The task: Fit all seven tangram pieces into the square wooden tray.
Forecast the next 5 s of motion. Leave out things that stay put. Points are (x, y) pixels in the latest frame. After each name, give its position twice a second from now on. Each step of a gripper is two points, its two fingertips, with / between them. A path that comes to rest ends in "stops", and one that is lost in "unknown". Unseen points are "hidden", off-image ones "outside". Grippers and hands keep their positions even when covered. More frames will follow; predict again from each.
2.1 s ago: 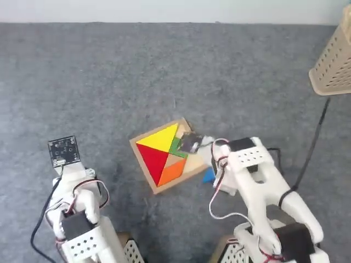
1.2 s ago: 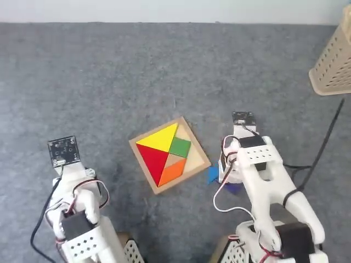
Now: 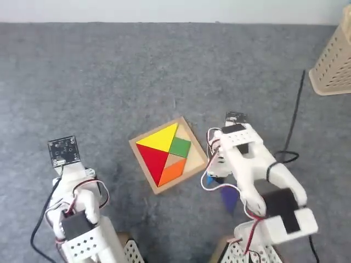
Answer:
purple triangle: (230, 197) (229, 196) (227, 197) (227, 187) (231, 169) (234, 151) (234, 145) (232, 147) (230, 147) (237, 147) (240, 150)
right gripper: (220, 181)/(230, 182) (221, 179)/(237, 179) (216, 194)/(236, 188) (216, 191)/(236, 182) (221, 173)/(239, 164) (227, 155)/(242, 145) (228, 145)/(243, 136) (226, 139)/(242, 133) (218, 137)/(230, 139) (231, 138)/(240, 135) (236, 145)/(245, 139)

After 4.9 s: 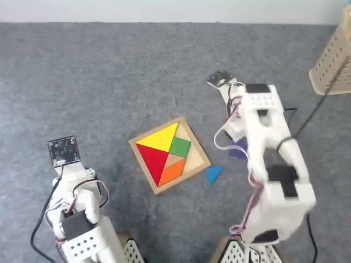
purple triangle: (240, 150) (239, 152) hidden hidden hidden hidden (239, 144) hidden hidden (241, 139) (245, 142)
right gripper: (237, 140)/(245, 135) (229, 162)/(242, 152) (232, 159)/(245, 150) (224, 156)/(240, 145) (227, 153)/(244, 142) (230, 149)/(247, 139) (232, 141)/(251, 135) (219, 143)/(239, 137) (220, 139)/(239, 134) (231, 142)/(249, 138) (237, 142)/(254, 140)

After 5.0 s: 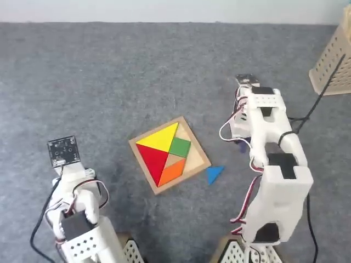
purple triangle: (245, 142) hidden hidden hidden hidden (197, 152) stops
right gripper: (237, 142)/(254, 140) (208, 153)/(224, 149) (191, 157)/(207, 154) (198, 154)/(215, 152) (215, 150)/(233, 148) (232, 146)/(251, 145) (263, 142)/(281, 141) (304, 138)/(321, 138) (319, 138)/(336, 140) (320, 137)/(336, 141) (320, 138)/(335, 143)

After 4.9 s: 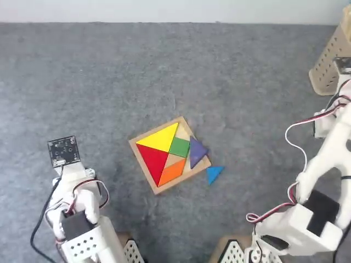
right gripper: (320, 136)/(336, 141) (316, 145)/(331, 148) (327, 146)/(340, 150) (317, 149)/(329, 150) (330, 154)/(342, 157) (334, 159)/(345, 164) (326, 167)/(337, 171) (329, 163)/(340, 167) (331, 150)/(342, 153) (289, 144)/(299, 143) (220, 145)/(228, 140)

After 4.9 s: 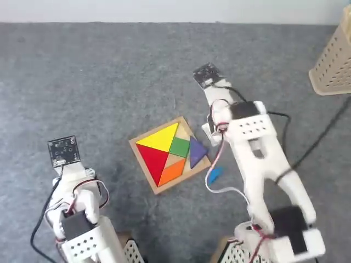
purple triangle: (197, 152) (196, 154) (194, 155) (193, 157) stops
right gripper: (221, 144)/(229, 140) (215, 147)/(223, 143) (209, 151)/(216, 146) (203, 154)/(210, 149) (199, 159)/(206, 154) (202, 164)/(209, 159) (214, 172)/(221, 167) (215, 179)/(222, 174) (216, 182)/(222, 176) (218, 187)/(224, 180) (223, 185)/(231, 177)

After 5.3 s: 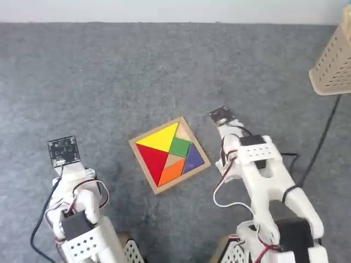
right gripper: (229, 178)/(239, 170) (221, 178)/(234, 169) (219, 178)/(232, 170) (218, 177)/(231, 169) (218, 177)/(231, 169) (218, 178)/(231, 170) (218, 179)/(229, 172) (217, 169)/(228, 162) (216, 160)/(227, 153) (190, 142)/(201, 135) (178, 135)/(189, 128)

